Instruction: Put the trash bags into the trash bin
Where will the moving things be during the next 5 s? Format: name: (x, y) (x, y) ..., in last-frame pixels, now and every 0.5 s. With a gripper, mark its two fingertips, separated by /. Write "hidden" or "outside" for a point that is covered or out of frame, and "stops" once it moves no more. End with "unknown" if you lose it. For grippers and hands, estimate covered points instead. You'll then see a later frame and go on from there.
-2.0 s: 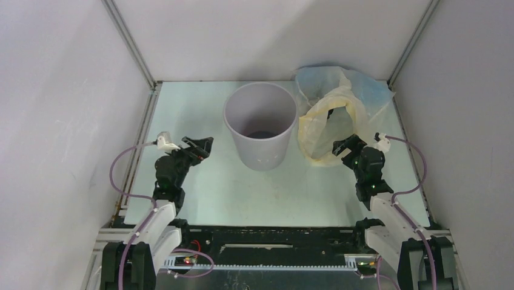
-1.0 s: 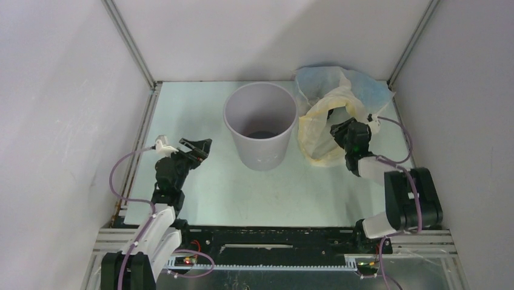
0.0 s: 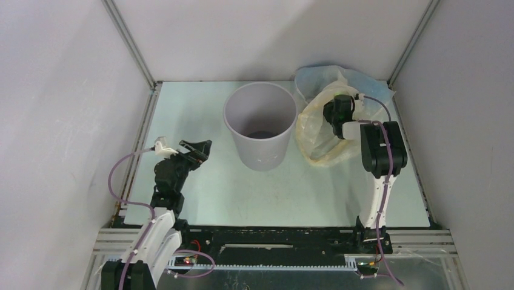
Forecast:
black trash bag: (330, 111) (332, 114) (330, 121) (306, 143) (282, 164) (265, 185) (267, 194) (268, 194) (279, 190) (292, 186) (308, 185)
robot's left gripper: (198, 149)/(209, 141) (199, 149)/(211, 142) (200, 148)/(213, 143) (205, 148)/(218, 146) (214, 160)/(228, 161) (230, 160)/(241, 168) (233, 166)/(245, 171) (238, 187)/(249, 189) (241, 197)/(253, 199) (246, 177)/(256, 176) (264, 159)/(273, 156)
robot's right gripper: (323, 106)/(325, 109) (335, 112)/(335, 112) (349, 115)/(349, 115) (299, 155)/(299, 155) (254, 160)/(254, 160) (252, 167)/(267, 159) (284, 189)/(300, 183) (289, 204)/(307, 199) (295, 200)/(295, 200) (317, 188)/(317, 188) (330, 184)/(330, 184)

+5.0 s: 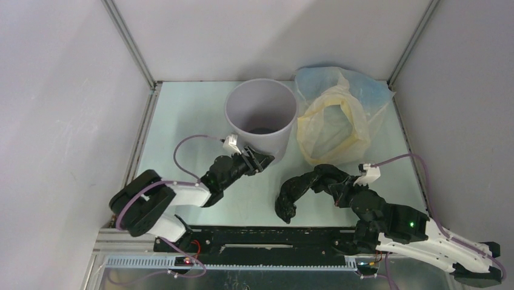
black trash bag: (308, 185) (304, 185) (298, 185) (296, 186) (284, 179) (271, 173) (271, 182) (271, 190) (271, 191) (274, 189) (278, 185)
gray plastic trash bin: (261, 121) (261, 96) stops
robot's left gripper: (264, 158)/(273, 155) (259, 131)/(267, 126) (261, 180)/(277, 184) (266, 200)/(286, 209) (236, 195)/(240, 195) (213, 178)/(213, 178) (217, 185)/(217, 185) stops
robot's right gripper: (330, 184)/(330, 184) (322, 186)/(322, 186) (312, 190)/(312, 190) (304, 195)/(304, 195) (315, 192)/(315, 192) (333, 189)/(333, 189) (309, 200)/(313, 198) (306, 190)/(320, 187) (306, 183)/(321, 184) (299, 182)/(310, 185) (309, 173)/(309, 173)

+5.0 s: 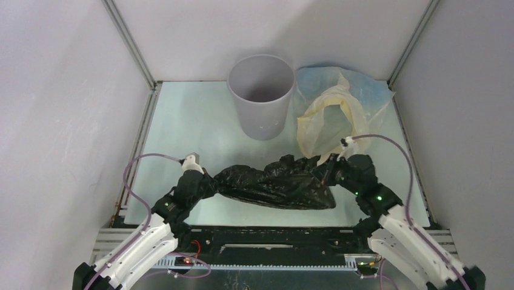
black trash bag: (279, 185) (279, 182) (274, 182) (271, 194) (270, 196) (272, 201) (272, 203) (272, 203) (275, 197) (283, 186) (286, 183)
robot's left gripper: (217, 182)/(217, 182) (223, 176)/(223, 176) (231, 149)/(242, 146) (217, 167)/(234, 167) (233, 191)/(246, 196) (241, 194)/(249, 203) (247, 204)/(259, 212) (240, 198)/(254, 199) (236, 194)/(249, 193) (251, 199)/(261, 207) (250, 201)/(265, 215)
robot's right gripper: (311, 170)/(311, 170) (308, 179)/(308, 179) (268, 206)/(268, 206) (247, 211)/(258, 192) (241, 198)/(254, 183) (229, 186)/(242, 176) (260, 174)/(278, 169) (270, 170)/(286, 166) (272, 165)/(272, 165) (298, 144)/(300, 145) (303, 152)/(323, 156)

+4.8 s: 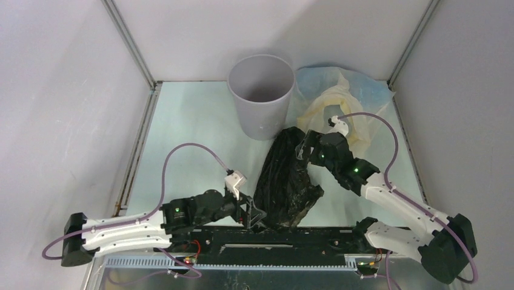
black trash bag: (286, 183) (286, 182) (284, 180) (281, 176) (278, 176) (273, 175) (269, 174) (264, 174) (263, 177) (261, 181) (254, 181)
robot's left gripper: (251, 200)/(266, 212) (254, 208)/(267, 228) (260, 215)/(262, 218) (256, 192)/(256, 192) (248, 187)/(248, 187) (240, 184)/(240, 184) (228, 180)/(228, 180) (227, 178)/(227, 178) (227, 178)/(227, 178) (221, 176)/(225, 177) (214, 175)/(232, 178)
robot's right gripper: (297, 148)/(317, 153) (304, 163)/(325, 163) (299, 180)/(319, 175) (280, 211)/(294, 194) (267, 220)/(279, 196) (274, 193)/(275, 192) (258, 184)/(274, 166) (257, 214)/(267, 189) (262, 190)/(262, 190) (264, 174)/(264, 174) (262, 165)/(262, 165)

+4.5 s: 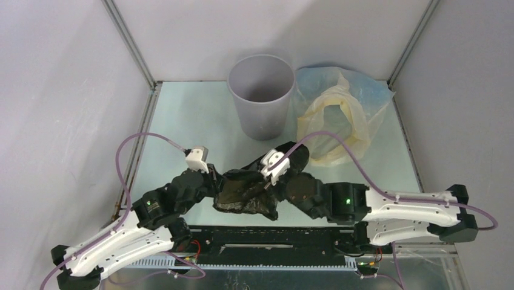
black trash bag: (260, 182) (254, 181) (248, 180) (245, 179) (244, 178) (248, 177) (248, 178) (244, 170) (231, 148) (219, 112) (223, 84)
robot's left gripper: (220, 176)/(226, 177) (214, 174)/(232, 177) (225, 171)/(236, 179) (244, 179)/(260, 189) (244, 174)/(244, 174) (240, 182)/(240, 182) (241, 184)/(241, 184) (236, 183)/(236, 183) (203, 149)/(203, 149) (179, 98)/(179, 98) (202, 41)/(202, 41)
robot's right gripper: (265, 173)/(265, 173) (260, 164)/(260, 164) (242, 159)/(242, 159) (240, 158)/(240, 158) (246, 163)/(265, 153) (290, 151)/(310, 161) (288, 151)/(302, 167) (290, 158)/(290, 158) (283, 115)/(283, 115) (274, 66)/(274, 66) (277, 48)/(277, 48)

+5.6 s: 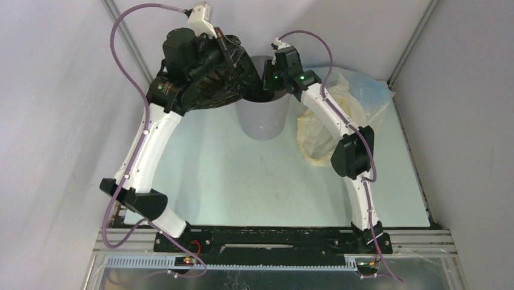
black trash bag: (223, 78) (234, 72) (241, 66) (248, 62) (250, 62) (258, 63) (269, 66) (272, 67) (274, 66) (275, 68) (275, 72)
robot's left gripper: (243, 48)/(243, 48) (261, 42)/(261, 42) (287, 52)/(287, 52) (293, 58)/(293, 58) (294, 61)/(294, 61) (255, 55)/(273, 51) (208, 63)/(233, 58) (217, 63)/(240, 59) (221, 56)/(242, 50) (237, 56)/(240, 55) (231, 81)/(231, 81)
robot's right gripper: (262, 84)/(267, 84) (278, 68)/(297, 66) (282, 89)/(299, 84) (282, 81)/(295, 78) (282, 76)/(286, 76) (291, 78)/(291, 78) (292, 83)/(292, 83) (293, 87)/(293, 87) (293, 94)/(293, 94) (293, 99)/(293, 99) (296, 111)/(296, 111)

